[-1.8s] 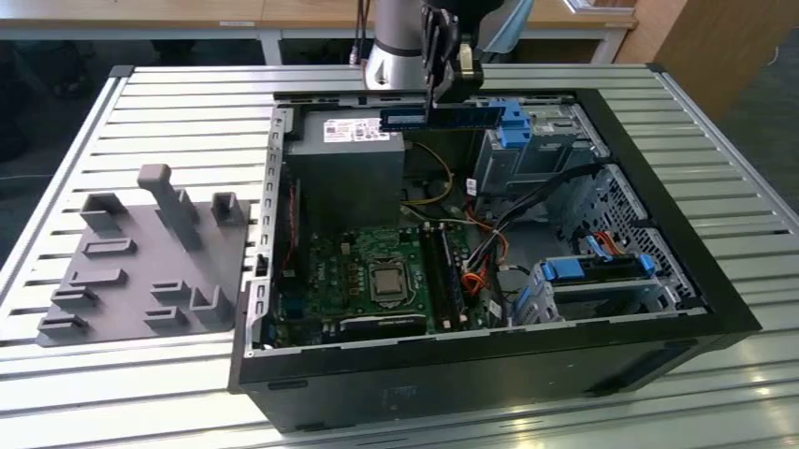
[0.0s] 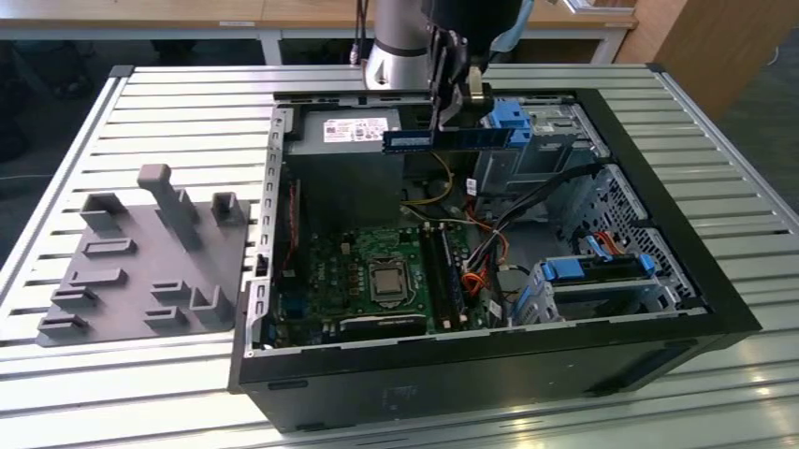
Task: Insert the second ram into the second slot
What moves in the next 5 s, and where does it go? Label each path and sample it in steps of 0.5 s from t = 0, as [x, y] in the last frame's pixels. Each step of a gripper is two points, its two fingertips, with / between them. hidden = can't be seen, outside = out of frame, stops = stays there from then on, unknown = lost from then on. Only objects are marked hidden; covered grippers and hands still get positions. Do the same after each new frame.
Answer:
blue RAM stick: [448, 140] [448, 142] [447, 144] [447, 146] [447, 147] [448, 148] [448, 150] [448, 152] [448, 155] stops

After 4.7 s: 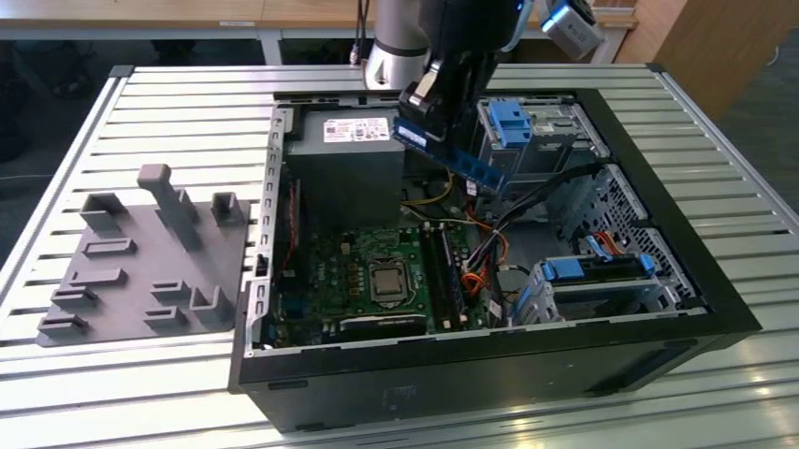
blue RAM stick: [448, 157] [447, 159] [447, 161] [446, 165] [444, 167] [443, 170] [443, 174] [442, 177] [442, 181] [442, 192] [443, 203]
gripper: [440, 165]/[437, 167] [440, 166]/[437, 168] [440, 167]/[437, 169] [440, 168]/[437, 170] [440, 169]/[437, 171] [440, 170]/[436, 171] [440, 172]/[436, 173] [440, 174]/[436, 175] [439, 178]/[435, 178] [440, 185]/[436, 185] [441, 194]/[437, 194]

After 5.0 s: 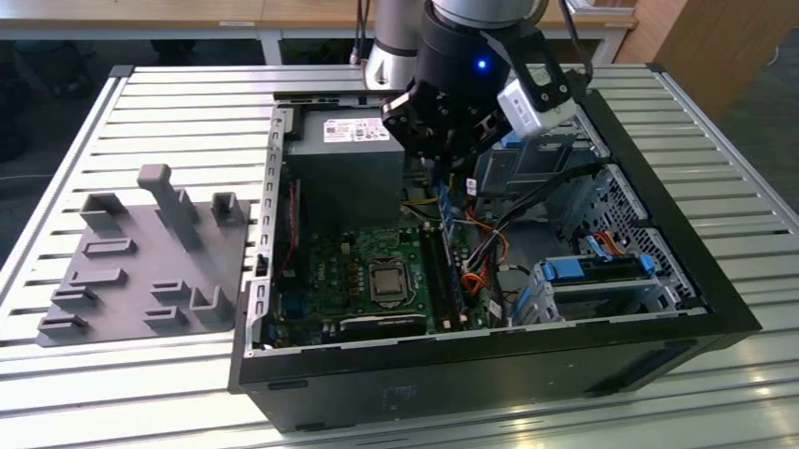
blue RAM stick: [443, 203] [443, 215] [443, 224] [443, 229] [443, 234] [443, 240] [443, 244] [444, 248] [444, 253] [444, 257] [444, 260]
gripper: [441, 194]/[437, 194] [440, 201]/[436, 201] [441, 212]/[437, 212] [442, 216]/[438, 216] [443, 217]/[439, 218] [442, 223]/[438, 223] [442, 231]/[438, 231] [442, 236]/[438, 236] [444, 240]/[441, 240] [445, 244]/[441, 245] [444, 249]/[440, 249]

